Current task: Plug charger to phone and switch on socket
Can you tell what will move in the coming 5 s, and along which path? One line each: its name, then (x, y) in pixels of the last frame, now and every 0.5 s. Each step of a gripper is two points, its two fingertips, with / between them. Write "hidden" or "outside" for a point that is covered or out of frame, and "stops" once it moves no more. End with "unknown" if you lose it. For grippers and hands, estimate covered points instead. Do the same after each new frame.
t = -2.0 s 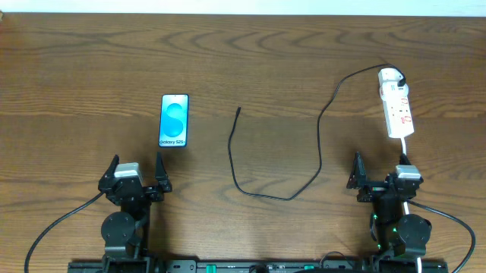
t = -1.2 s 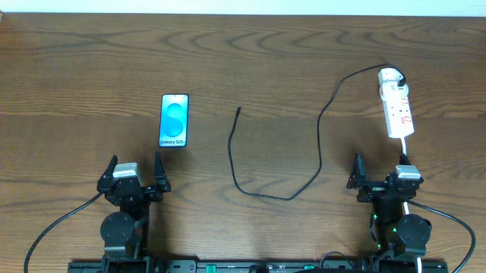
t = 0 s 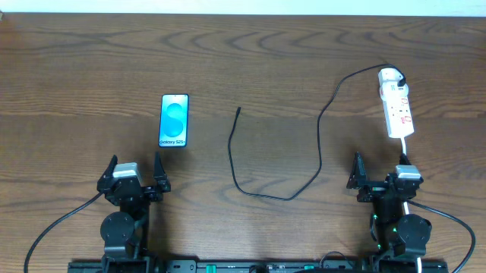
robot's left gripper: (117, 157)/(156, 154) (117, 157)/(156, 154) (118, 157)/(156, 154) (122, 156)/(160, 154) (118, 137)/(158, 135) (123, 122)/(163, 122) (126, 114)/(165, 115) (134, 94)/(171, 95) (138, 75)/(174, 76) (146, 83)/(181, 83) (149, 89)/(183, 88)

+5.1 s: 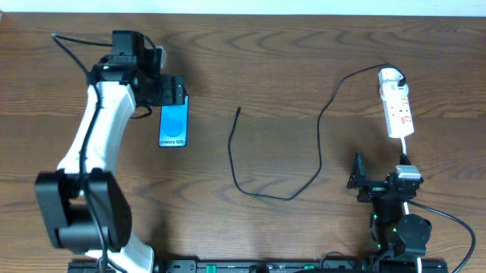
blue-screen Galaxy phone: (174, 121) (174, 121) (174, 121) (174, 121) (174, 121) (174, 121) (174, 121) (174, 122) (178, 121) (187, 119) (202, 119)
robot's left gripper: (152, 95)/(184, 94) (154, 113)/(184, 110) (156, 119)/(186, 116) (161, 117)/(191, 115) (160, 119)/(190, 118) (160, 121)/(190, 119) (160, 121)/(189, 120) (162, 121)/(186, 120) (160, 117)/(185, 115) (174, 117)/(198, 111) (194, 120)/(213, 106)

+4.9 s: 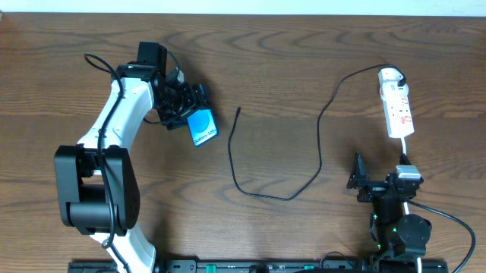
blue-screen Galaxy phone: (199, 120) (212, 118) (221, 114) (225, 112) stops
robot's left gripper: (190, 120)/(210, 107) (207, 121)/(222, 101) (217, 122)/(227, 97) (222, 122)/(229, 95) stops

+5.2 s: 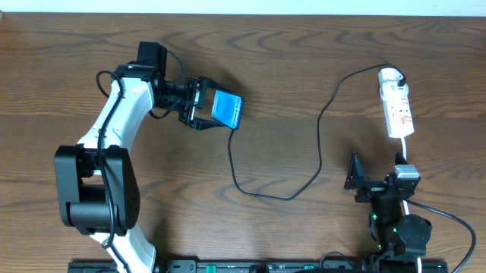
blue-screen Galaxy phone: (227, 109) (224, 105) (222, 91) (221, 87) (216, 93) (221, 100) (229, 107) (230, 107) (230, 107) (231, 107) (245, 80)
robot's left gripper: (223, 121)/(229, 93) (220, 117)/(227, 90) (218, 98)/(224, 72) (219, 97)/(223, 70) (211, 103)/(217, 76) (211, 111)/(218, 85) (221, 117)/(230, 92) (222, 119)/(232, 94) (222, 119)/(232, 94) (224, 117)/(234, 92) (229, 109)/(242, 83)
robot's right gripper: (355, 154)/(395, 153) (356, 133)/(397, 131) (327, 83)/(356, 76) (274, 90)/(291, 84) (255, 88)/(275, 84) (230, 103)/(246, 102) (222, 111)/(234, 112) (226, 111)/(233, 112) (231, 111)/(231, 111) (234, 107)/(234, 107) (254, 88)/(254, 88)

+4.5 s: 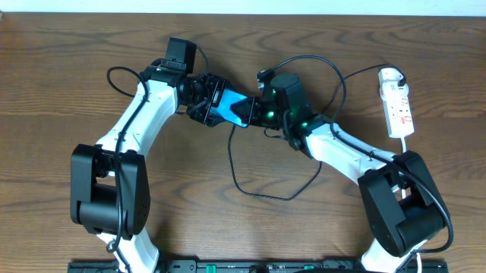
blue-screen Galaxy phone: (231, 107) (245, 80) (255, 58) (249, 56) (243, 55) (241, 55) (237, 55) stops
robot's left gripper: (224, 117)/(234, 92) (229, 109)/(242, 83) (247, 79)/(259, 58) (240, 58)/(247, 39) (238, 54)/(243, 38) (236, 51)/(238, 40) (233, 49)/(233, 47) stops
robot's right gripper: (234, 107)/(234, 107) (254, 88)/(254, 88) (263, 57)/(263, 57) (257, 53)/(257, 53) (244, 58)/(244, 58) (244, 57)/(244, 58) (242, 59)/(242, 59) (242, 60)/(242, 60) (242, 60)/(242, 60) (241, 60)/(240, 63) (241, 56)/(239, 67)

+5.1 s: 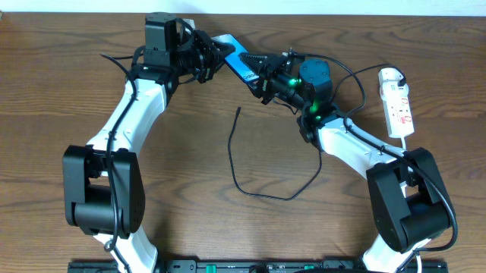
blue-screen Galaxy phone: (236, 58) (194, 52) (185, 52) (184, 55) (182, 58) (181, 61) (181, 62) (184, 65) (186, 66) (185, 58) (182, 41)
robot's left gripper: (232, 49)/(232, 48) (185, 44)/(186, 43) (178, 44)/(178, 43) (172, 44)/(172, 43) (173, 47)/(173, 46) (174, 52)/(174, 51) (174, 53)/(174, 52) (178, 53)/(178, 52) (184, 55)/(184, 54) (182, 44)/(182, 43) (179, 26)/(179, 25)
robot's right gripper: (241, 56)/(240, 68) (270, 67)/(274, 76) (254, 92)/(262, 98) (238, 118)/(246, 123) (232, 118)/(239, 123) (230, 118)/(236, 123) (235, 120)/(235, 120) (245, 107)/(245, 107) (236, 114)/(236, 114) (229, 120)/(229, 120) (221, 111)/(221, 111)

